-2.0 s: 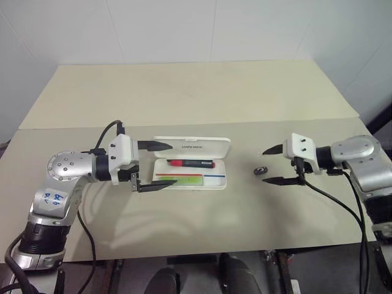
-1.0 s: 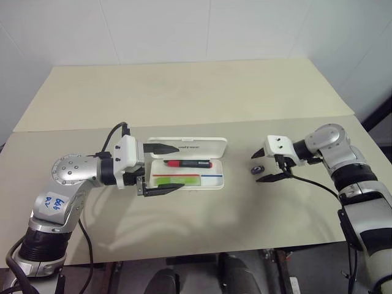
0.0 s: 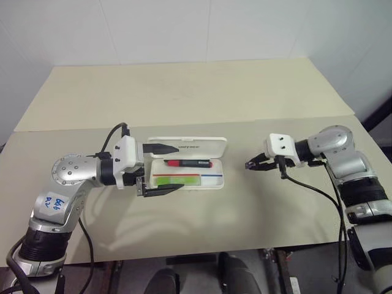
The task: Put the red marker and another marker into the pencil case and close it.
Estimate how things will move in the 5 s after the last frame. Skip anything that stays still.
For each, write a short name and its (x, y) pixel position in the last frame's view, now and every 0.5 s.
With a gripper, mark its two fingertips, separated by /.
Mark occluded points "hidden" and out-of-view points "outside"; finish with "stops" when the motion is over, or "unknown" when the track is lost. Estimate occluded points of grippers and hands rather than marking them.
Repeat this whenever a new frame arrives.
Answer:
small dark pencil sharpener: (251, 165) (236, 161) (221, 175) (210, 173) (209, 177) stops
left gripper: (179, 150)/(184, 185) (176, 149)/(181, 183) (176, 151)/(181, 183) (178, 150)/(183, 183) (178, 150)/(184, 183) (179, 150)/(185, 183) (177, 151)/(184, 184) (158, 136)/(171, 166) (132, 115)/(152, 142) (121, 112)/(135, 125) (138, 122)/(143, 128)
right gripper: (247, 164)/(248, 168) (232, 159)/(233, 165) (218, 172)/(218, 178) (207, 171)/(208, 177) (207, 171)/(206, 180) (207, 165)/(205, 188) (217, 158)/(215, 186) (225, 147)/(220, 175) (231, 138)/(223, 165) (235, 134)/(226, 161) (237, 135)/(227, 162)

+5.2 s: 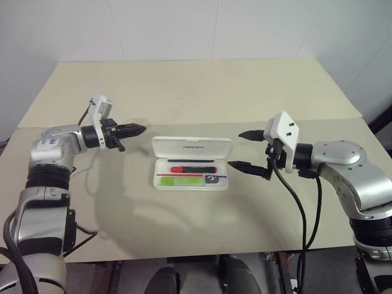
white pencil case: (191, 164) (191, 164) (191, 164) (190, 172) (191, 175) stops
left gripper: (145, 127)/(146, 129) (155, 134)/(157, 138) (157, 135)/(159, 139) (173, 151)/(175, 155) (177, 164)/(178, 168) (177, 173)/(178, 176) (177, 176)/(178, 179) (180, 171)/(182, 174) (178, 148)/(183, 154) (159, 118)/(177, 132) (139, 135)/(153, 160)
right gripper: (238, 135)/(227, 162) (239, 136)/(228, 164) (239, 137)/(228, 164) (241, 139)/(229, 165) (242, 139)/(230, 165) (243, 139)/(231, 165) (242, 145)/(230, 171) (238, 151)/(228, 179) (237, 149)/(227, 176) (237, 144)/(228, 171) (248, 149)/(240, 174)

